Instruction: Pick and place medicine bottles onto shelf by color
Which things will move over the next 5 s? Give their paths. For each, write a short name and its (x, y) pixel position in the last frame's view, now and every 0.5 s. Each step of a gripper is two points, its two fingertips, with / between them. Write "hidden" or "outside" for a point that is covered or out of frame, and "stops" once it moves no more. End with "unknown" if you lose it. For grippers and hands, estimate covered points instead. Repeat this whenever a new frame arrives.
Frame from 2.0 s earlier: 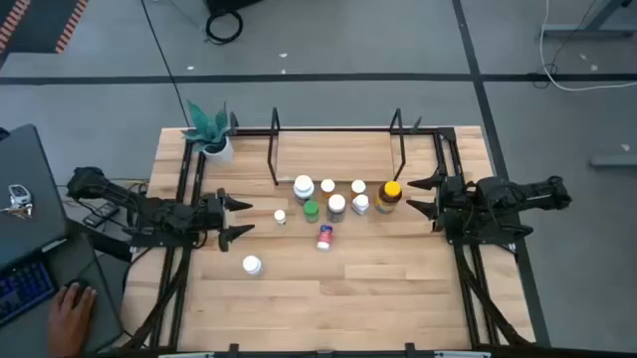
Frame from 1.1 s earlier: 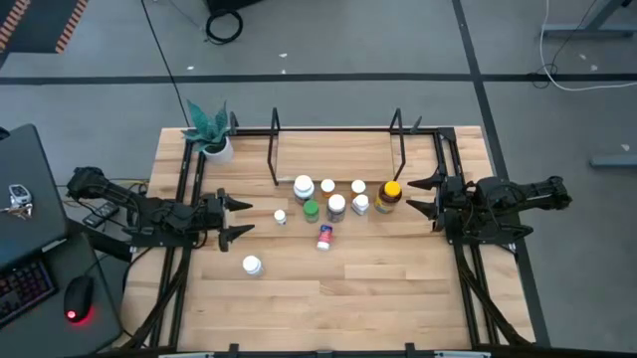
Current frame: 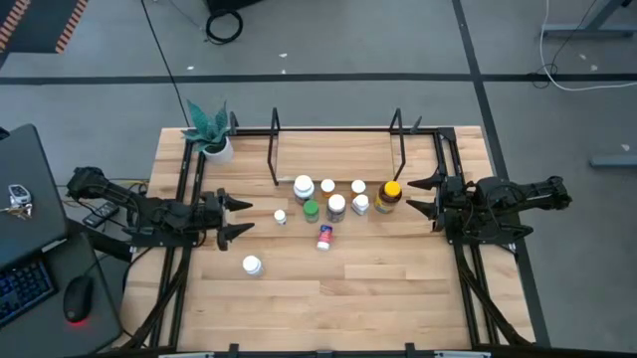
robot's left gripper: (253, 206)/(254, 224) (251, 194)/(255, 214) (251, 193)/(255, 212) (249, 189)/(255, 207) (256, 188)/(260, 203) (262, 202)/(263, 217) (267, 205)/(268, 221) (276, 190)/(279, 205) (295, 173)/(298, 192) (300, 173)/(302, 191) (300, 176)/(302, 196)

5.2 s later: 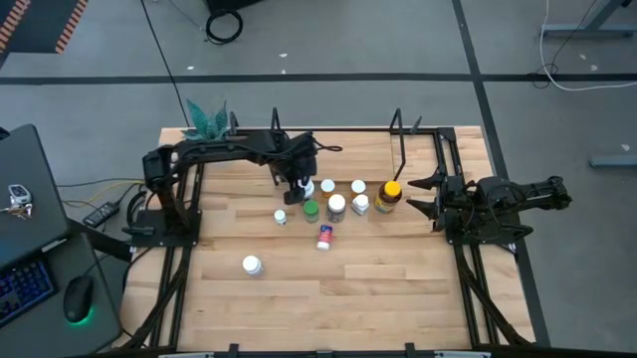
white bottle with maroon label: (304, 189) (304, 189) (304, 179) (305, 170) (305, 156) (305, 123) (304, 121) (298, 128) stops
robot's left gripper: (302, 177)/(304, 197) (305, 179)/(307, 196) (305, 178)/(306, 192) (307, 171)/(308, 185) (302, 140)/(305, 154) (300, 112)/(305, 126) (303, 106)/(309, 119) (294, 117)/(301, 128) (294, 120)/(301, 132) (292, 121)/(299, 133) (292, 115)/(301, 131)

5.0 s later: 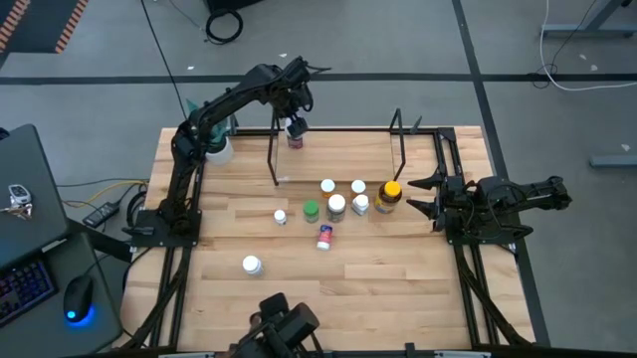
grey bottle with white cap: (336, 208) (336, 208) (336, 208) (336, 208) (336, 208) (336, 208) (336, 208) (336, 208) (338, 195) (315, 172) (296, 159)
robot's left gripper: (292, 115)/(301, 131) (306, 114)/(313, 132) (325, 173)/(324, 190) (325, 189)/(325, 206) (329, 187)/(335, 209) (339, 190)/(346, 212) (337, 195)/(343, 214) (337, 198)/(341, 211) (339, 182)/(342, 197) (317, 162)/(317, 177) (298, 147)/(299, 160)

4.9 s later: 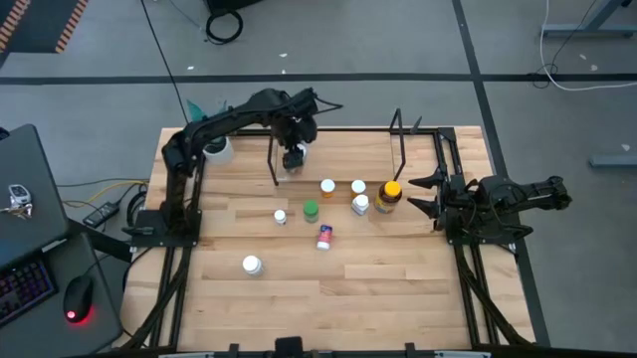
robot's left gripper: (299, 149)/(300, 162) (298, 146)/(298, 160) (298, 145)/(297, 161) (296, 143)/(296, 161) (301, 136)/(301, 158) (306, 155)/(307, 171) (284, 161)/(285, 173) (263, 170)/(265, 181) (255, 184)/(256, 193) (250, 194)/(251, 201) (250, 195)/(251, 202)

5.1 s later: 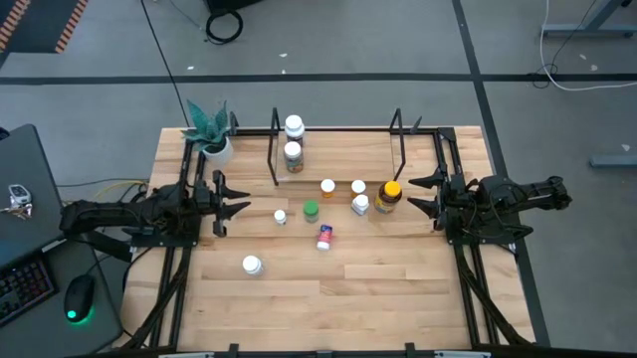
brown bottle with yellow cap: (388, 197) (388, 197) (388, 197) (388, 197) (388, 197) (388, 197) (388, 197) (388, 197) (388, 196) (385, 194) (375, 184)
robot's right gripper: (407, 198)/(408, 181) (409, 196)/(409, 179) (419, 178)/(419, 163) (409, 174)/(412, 159) (397, 180)/(405, 166) (399, 198)/(411, 179) (396, 201)/(407, 183) (386, 196)/(396, 177) (385, 196)/(393, 182) (384, 193)/(391, 181) (375, 181)/(383, 169)

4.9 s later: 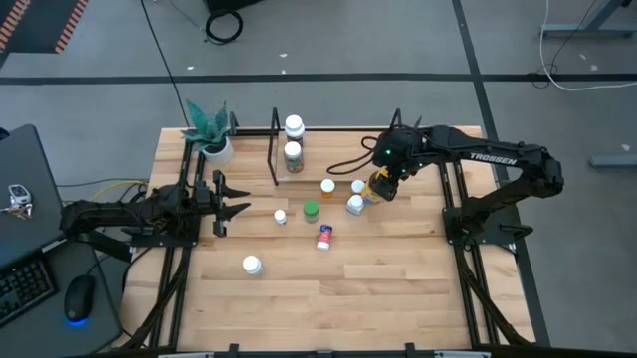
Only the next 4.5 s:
brown bottle with yellow cap: (376, 188) (369, 169) (370, 155) (371, 140) (374, 130) (375, 126) (373, 126) (374, 131) stops
robot's right gripper: (377, 185)/(384, 172) (369, 166)/(377, 153) (363, 145)/(369, 131) (368, 133)/(375, 120) (370, 127)/(376, 115) (373, 124)/(380, 113) (367, 124)/(374, 113) (372, 127)/(380, 117) (372, 128)/(381, 116) (369, 118)/(380, 104)

